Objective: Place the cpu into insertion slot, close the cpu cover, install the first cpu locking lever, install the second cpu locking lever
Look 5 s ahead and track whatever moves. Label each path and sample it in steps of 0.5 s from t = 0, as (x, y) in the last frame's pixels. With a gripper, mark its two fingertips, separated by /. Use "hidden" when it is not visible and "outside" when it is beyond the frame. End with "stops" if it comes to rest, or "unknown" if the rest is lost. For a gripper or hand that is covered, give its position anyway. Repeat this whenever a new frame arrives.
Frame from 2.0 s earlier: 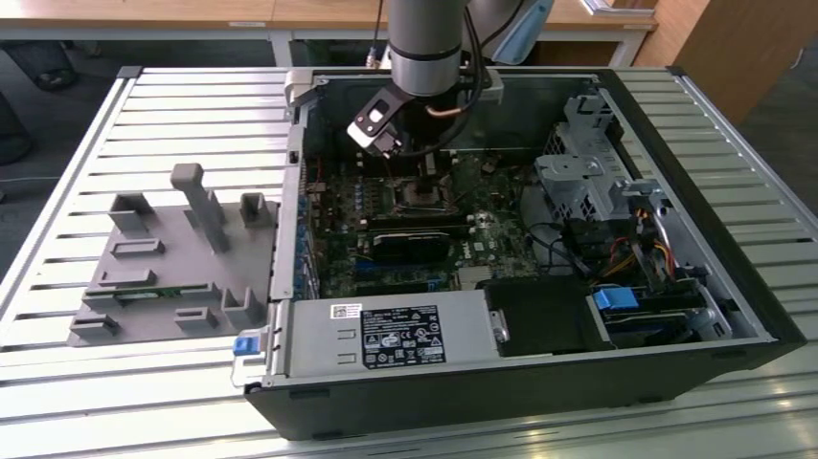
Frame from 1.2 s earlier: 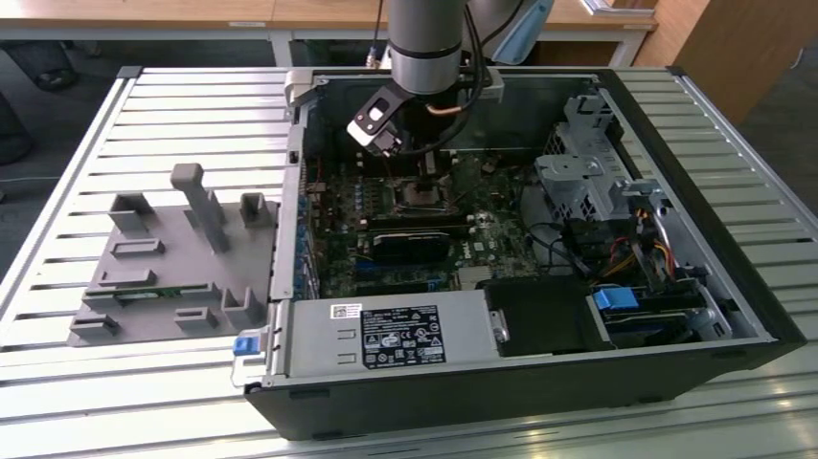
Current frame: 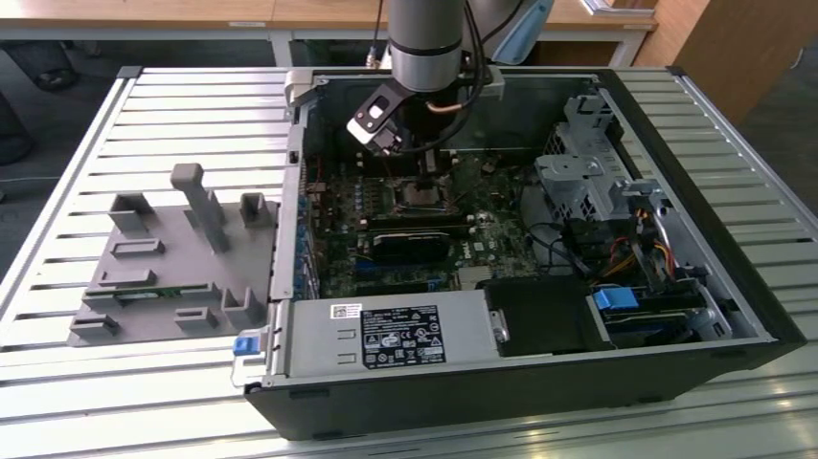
gripper: (429, 207)/(429, 206) (429, 206)/(429, 205) (429, 205)/(429, 204) (429, 204)/(429, 204) (429, 204)/(429, 203) (429, 202)/(429, 201) (429, 200)/(429, 199) (430, 196)/(429, 196) (430, 189)/(430, 188) stops

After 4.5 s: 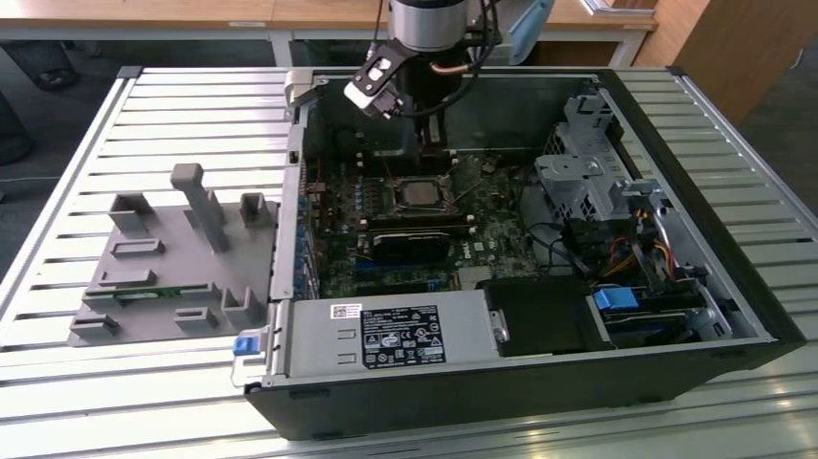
gripper: (430, 184)/(430, 184) (431, 189)/(431, 189) (433, 190)/(433, 190) (444, 189)/(444, 189) (448, 187)/(448, 187) (455, 187)/(455, 186) (462, 186)/(462, 185) (465, 184)/(465, 184) (469, 184)/(469, 183) (474, 182)/(474, 181) (478, 180)/(478, 180)

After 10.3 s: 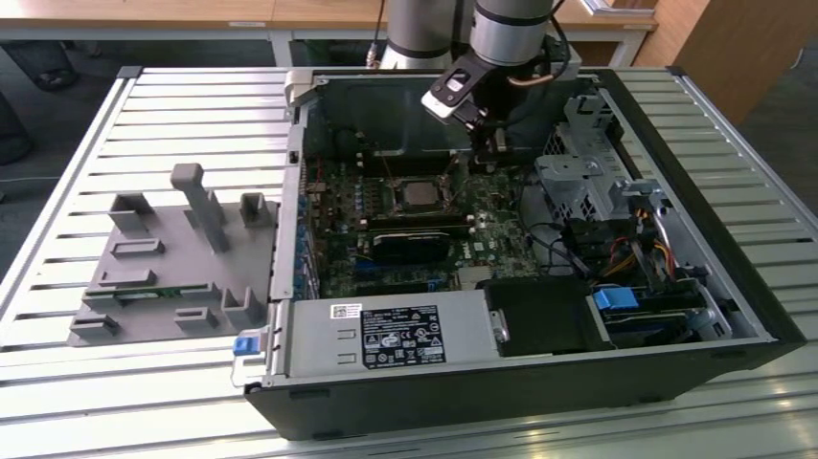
metal cpu socket cover: (456, 177) (452, 176) (446, 176) (437, 180) (423, 190) stops
gripper: (482, 188)/(482, 187) (478, 188)/(478, 188) (470, 189)/(470, 189) (461, 190)/(461, 190) (454, 191)/(454, 191) (447, 192)/(447, 192) (441, 193)/(441, 193) (439, 193)/(439, 193) stops

